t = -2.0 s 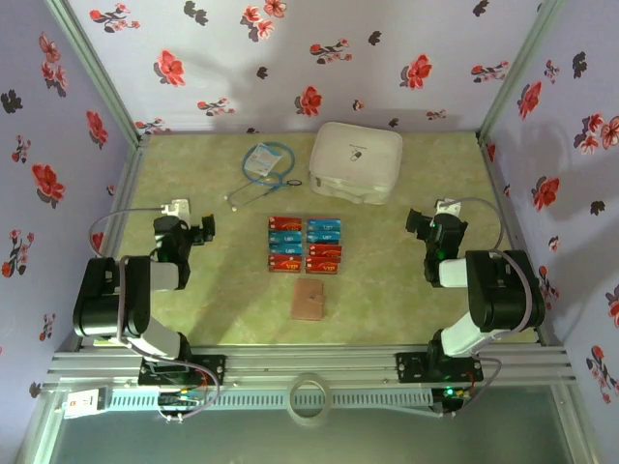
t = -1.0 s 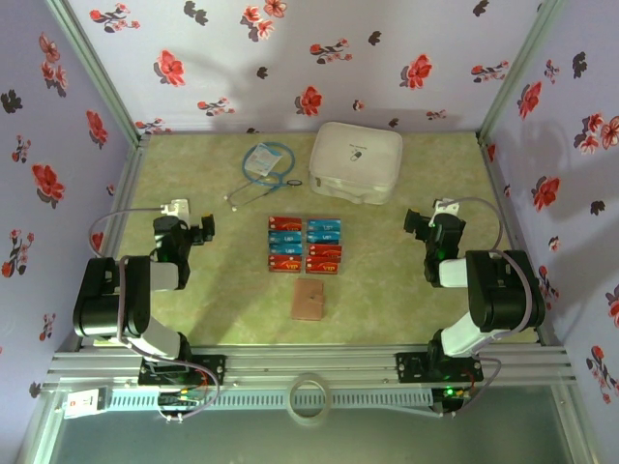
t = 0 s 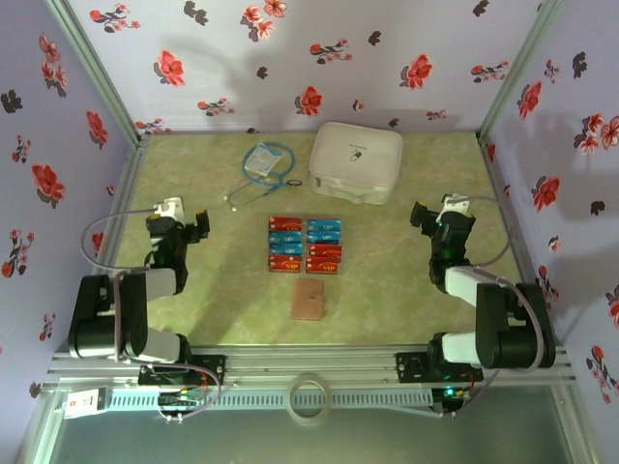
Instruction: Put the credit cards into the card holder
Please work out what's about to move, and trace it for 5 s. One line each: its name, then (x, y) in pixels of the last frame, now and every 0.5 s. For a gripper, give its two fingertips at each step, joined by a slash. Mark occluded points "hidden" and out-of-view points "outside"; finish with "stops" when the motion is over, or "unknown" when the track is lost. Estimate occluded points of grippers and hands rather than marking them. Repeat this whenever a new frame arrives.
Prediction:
robot's left gripper: (163, 215)/(198, 211) (154, 210)/(189, 201) (160, 203)/(192, 188) (192, 211)/(224, 202) (211, 233)/(242, 225) (219, 240)/(250, 232) (231, 249)/(262, 243) (239, 257)/(270, 253) (241, 261)/(273, 257) (242, 265)/(273, 262) (245, 267)/(277, 265)
robot's right gripper: (425, 204)/(458, 212) (444, 196)/(474, 214) (437, 204)/(464, 225) (410, 204)/(436, 222) (383, 217)/(411, 230) (364, 236)/(392, 244) (349, 248)/(375, 253) (342, 257)/(368, 260) (334, 269)/(357, 271) (324, 282)/(344, 282) (323, 295)/(341, 294)

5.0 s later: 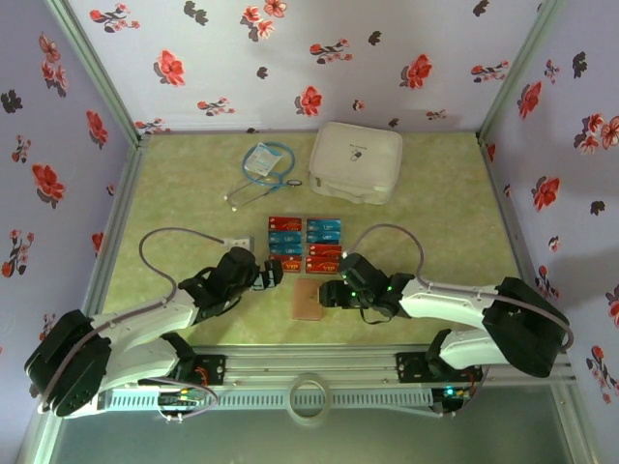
brown leather card holder: (309, 300) (309, 300) (309, 300) (308, 300) (306, 300) (305, 300) (300, 299) (295, 299) stops
robot's left gripper: (245, 267)/(277, 265) (250, 271)/(281, 269) (251, 273)/(283, 272) (253, 272)/(285, 272) (254, 273)/(286, 272) (256, 272)/(287, 271) (257, 273)/(288, 272) (258, 275)/(289, 274) (259, 269)/(290, 267) (259, 268)/(290, 266) (261, 272)/(292, 270)
robot's right gripper: (323, 295)/(341, 295) (318, 299)/(335, 298) (316, 299)/(330, 299) (315, 300)/(326, 300) (313, 303)/(327, 303) (318, 310)/(330, 310) (314, 311)/(324, 311) (310, 308)/(310, 308) (307, 300)/(307, 300) (304, 302)/(311, 302) (305, 307)/(316, 307)

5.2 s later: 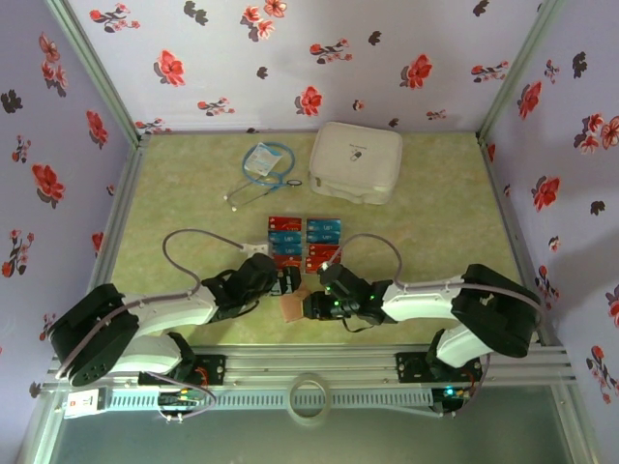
brown leather card holder: (296, 300) (288, 297) (301, 303) (301, 303) (301, 303) (302, 305) (300, 305) (297, 277) (292, 253) (288, 245) (286, 241)
robot's left gripper: (265, 274)/(295, 272) (269, 276)/(299, 273) (254, 252)/(284, 243) (261, 267)/(289, 257) (273, 293)/(300, 284) (281, 295)/(308, 286) (282, 294)/(308, 285) (265, 263)/(289, 249) (261, 244)/(282, 229) (274, 230)/(286, 217) (278, 225)/(282, 220)
robot's right gripper: (305, 309)/(314, 308) (305, 306)/(305, 306) (304, 280)/(304, 280) (315, 297)/(326, 297) (317, 304)/(331, 305) (312, 304)/(323, 305) (315, 305)/(315, 305) (310, 277)/(310, 277) (308, 248)/(308, 248) (302, 236)/(302, 236) (304, 240)/(304, 240)

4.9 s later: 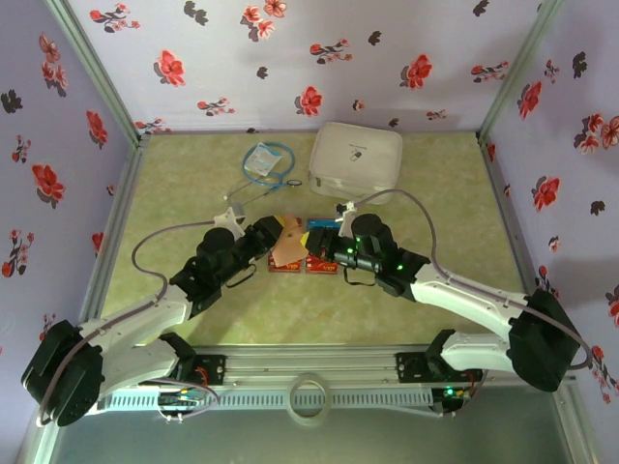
brown leather card holder: (286, 241) (287, 241) (287, 242) (287, 242) (288, 243) (288, 245) (287, 248) (288, 251) (289, 258) (287, 265) (289, 273)
robot's left gripper: (277, 225)/(283, 219) (280, 225)/(281, 224) (283, 223)/(284, 222) (283, 223)/(284, 222) (284, 224)/(285, 223) (284, 228)/(285, 227) (284, 228)/(285, 228) (284, 232)/(285, 231) (286, 243)/(287, 242) (283, 248)/(290, 244) (281, 259)/(293, 251)
robot's right gripper: (304, 239)/(304, 239) (305, 239)/(321, 242) (295, 237)/(317, 233) (289, 240)/(310, 236) (338, 243)/(357, 241) (318, 244)/(337, 242) (305, 246)/(321, 246) (312, 247)/(312, 247) (316, 260)/(316, 260) (314, 259)/(314, 259) (309, 262)/(309, 262)

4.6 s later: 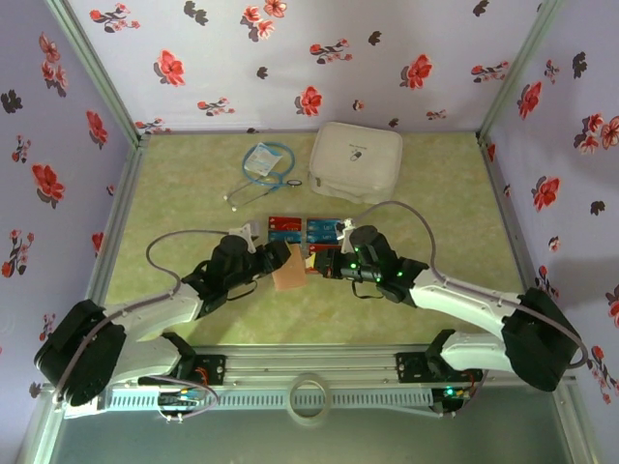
brown leather card holder: (287, 267) (289, 275) (292, 284) (305, 295) (309, 299) stops
robot's left gripper: (281, 252)/(290, 247) (281, 259)/(294, 252) (285, 267)/(299, 260) (277, 276)/(293, 271) (283, 283)/(303, 283) (284, 285)/(305, 285) (285, 284)/(305, 285) (283, 281)/(303, 280) (282, 279)/(296, 277) (286, 278)/(294, 276) (282, 279)/(290, 277)
robot's right gripper: (314, 259)/(314, 259) (307, 262)/(307, 262) (307, 267)/(307, 267) (330, 286)/(330, 286) (349, 294)/(349, 294) (350, 297)/(358, 298) (346, 278)/(354, 279) (337, 296)/(341, 296) stops

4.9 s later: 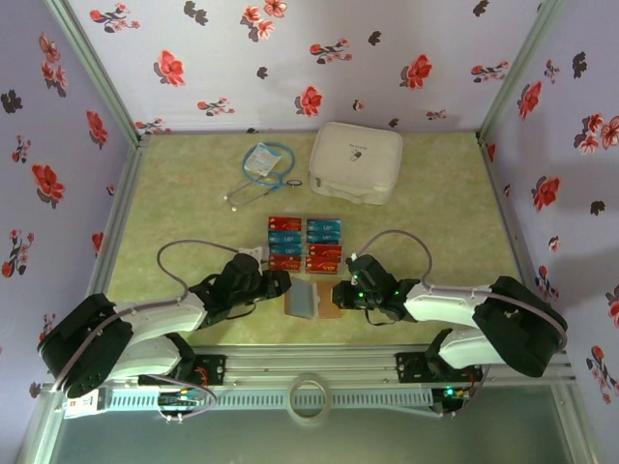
clear stand with red and blue credit cards: (305, 246) (304, 244) (304, 243) (304, 242) (304, 242) (304, 242) (302, 238) (300, 231) (300, 221) (302, 212) (302, 212)
robot's left gripper: (282, 279)/(290, 277) (282, 281)/(286, 280) (294, 269)/(294, 269) (297, 270)/(297, 270) (283, 277)/(283, 277) (265, 281)/(277, 278) (260, 280)/(279, 275) (258, 281)/(273, 276) (257, 281)/(273, 276) (257, 281)/(275, 276) (266, 277)/(278, 274)
robot's right gripper: (334, 295)/(336, 295) (333, 294)/(336, 295) (324, 289)/(326, 289) (320, 285)/(321, 285) (339, 287)/(340, 287) (322, 283)/(323, 283) (305, 272)/(306, 272) (292, 265)/(292, 265) (293, 237)/(293, 237) (300, 236)/(300, 236) (312, 278)/(312, 278)

